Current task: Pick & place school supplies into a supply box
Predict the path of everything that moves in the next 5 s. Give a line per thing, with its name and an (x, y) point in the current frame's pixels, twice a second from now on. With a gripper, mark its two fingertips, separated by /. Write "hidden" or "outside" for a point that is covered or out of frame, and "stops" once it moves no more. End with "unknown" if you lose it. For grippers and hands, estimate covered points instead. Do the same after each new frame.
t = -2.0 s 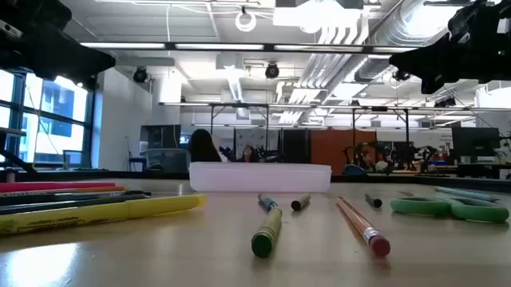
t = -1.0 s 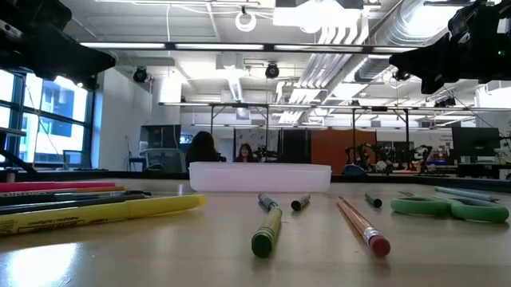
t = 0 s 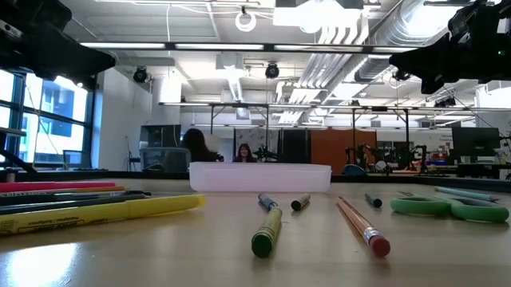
robot's left gripper: (115, 64)/(110, 60) (115, 64)/(110, 60) (115, 64)/(110, 60) (115, 64)/(110, 60) (124, 36)/(121, 31) (130, 75)/(130, 72) (136, 104)/(137, 101) (145, 76)/(145, 72) (139, 101)/(141, 95) (123, 146)/(126, 140) (120, 172)/(123, 169)

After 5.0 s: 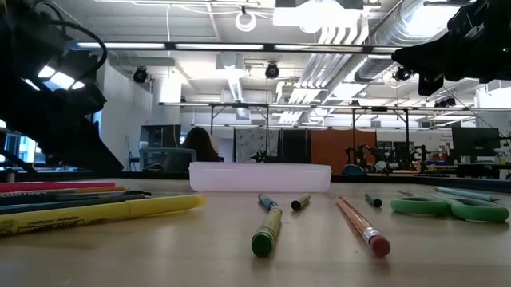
pink marker: (56, 187) (56, 187) (68, 178) (81, 170) (141, 131) hidden hidden hidden hidden hidden hidden
robot's left gripper: (120, 172)/(123, 169) (106, 194)/(109, 192) (101, 201)/(103, 201) (122, 181)/(123, 181) (191, 111)/(192, 110) (294, 145)/(295, 144) (297, 92)/(297, 92) (217, 27)/(217, 27) (188, 18)/(190, 18) stops
robot's right gripper: (394, 55)/(394, 55) (394, 56)/(394, 56) (394, 59)/(394, 59) (394, 59)/(394, 59) (394, 57)/(394, 57) (394, 54)/(394, 54) (396, 50)/(396, 50) (398, 46)/(398, 46) (385, 112)/(386, 115) (403, 124)/(406, 126) (417, 156)/(423, 157)

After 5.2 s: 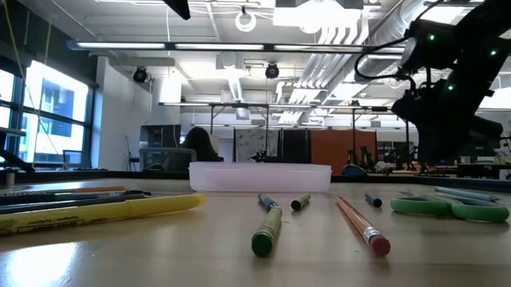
teal pencil: (465, 194) (465, 194) (463, 193) (457, 191) (431, 189) (383, 173) hidden hidden hidden hidden hidden
robot's left gripper: (186, 19)/(188, 19) (185, 19)/(187, 19) (184, 20)/(186, 20) (182, 21)/(184, 21) (182, 21)/(184, 21) (182, 22)/(183, 22) (178, 24)/(179, 24) (155, 18)/(157, 18) (147, 27)/(149, 27) (144, 30)/(146, 29) (78, 67)/(80, 67)
robot's right gripper: (423, 164)/(430, 165) (435, 177)/(444, 177) (436, 193)/(445, 192) (420, 194)/(421, 194) (378, 185)/(379, 185) (336, 158)/(337, 158) (280, 97)/(280, 97) (220, 112)/(220, 112) (212, 153)/(213, 153) (215, 149)/(220, 146) (248, 94)/(250, 92)

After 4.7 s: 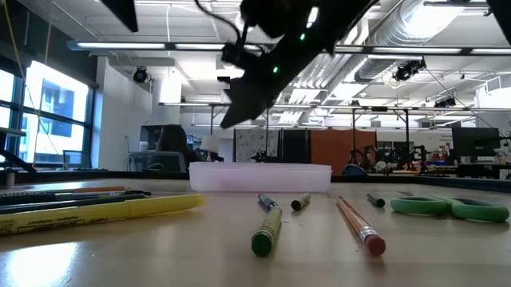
orange pencil: (70, 191) (70, 191) (70, 191) (70, 191) (70, 191) (70, 191) (72, 191) (81, 189) (91, 188) (88, 188) (86, 188)
robot's left gripper: (134, 33)/(135, 32) (74, 92)/(76, 90) (80, 143)/(82, 141) (82, 141)/(83, 138) (79, 145)/(81, 141) (99, 190)/(107, 189) (115, 201)/(116, 201) (139, 182)/(139, 182) (203, 122)/(203, 122) (139, 161)/(147, 167) (122, 134)/(127, 136)
robot's right gripper: (224, 126)/(228, 122) (262, 73)/(265, 73) (293, 49)/(295, 53) (294, 46)/(295, 50) (294, 46)/(295, 50) (294, 49)/(296, 53) (295, 57)/(297, 61) (295, 60)/(297, 63) (295, 59)/(297, 63) (297, 65)/(298, 68) (297, 65)/(298, 68)

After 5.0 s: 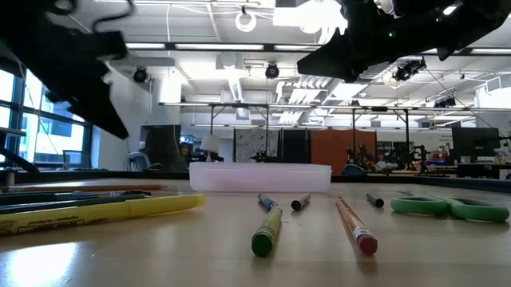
orange pencil: (86, 188) (86, 188) (86, 188) (88, 188) (111, 165) (182, 136) (239, 143) hidden hidden hidden hidden
robot's left gripper: (122, 134)/(127, 136) (117, 147)/(121, 143) (114, 173)/(116, 172) (109, 196)/(113, 198) (126, 178)/(127, 178) (222, 120)/(223, 119) (273, 144)/(275, 143) (270, 164)/(277, 163) (252, 80)/(255, 72) (140, 70)/(139, 58) (81, 126)/(82, 118)
robot's right gripper: (297, 65)/(298, 68) (296, 67)/(298, 70) (297, 68)/(298, 71) (298, 74)/(299, 76) (298, 74)/(300, 77) (298, 75)/(300, 78) (328, 126)/(328, 128) (326, 112)/(325, 115) (333, 107)/(330, 111) (330, 106)/(329, 109) (327, 103)/(326, 106)

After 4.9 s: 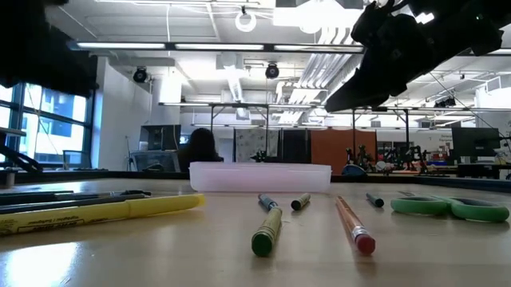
dark pen: (32, 195) (32, 195) (32, 195) (35, 193) (56, 181) (152, 135) (235, 141) (242, 151) hidden hidden hidden
robot's left gripper: (92, 98)/(93, 87) (71, 174)/(78, 174) (70, 204)/(81, 206) (71, 212)/(78, 216) (96, 181)/(99, 179) (203, 140)/(205, 140) (257, 154)/(260, 153) (270, 136)/(275, 132) (261, 83)/(265, 78) (253, 98)/(257, 94) (257, 92)/(260, 87)
robot's right gripper: (328, 103)/(326, 106) (325, 101)/(324, 104) (325, 101)/(324, 104) (326, 102)/(325, 105) (324, 102)/(324, 104) (320, 95)/(320, 97) (319, 93)/(320, 96) (319, 94)/(320, 97) (348, 100)/(342, 106) (497, 75)/(458, 84) (486, 189)/(449, 184)

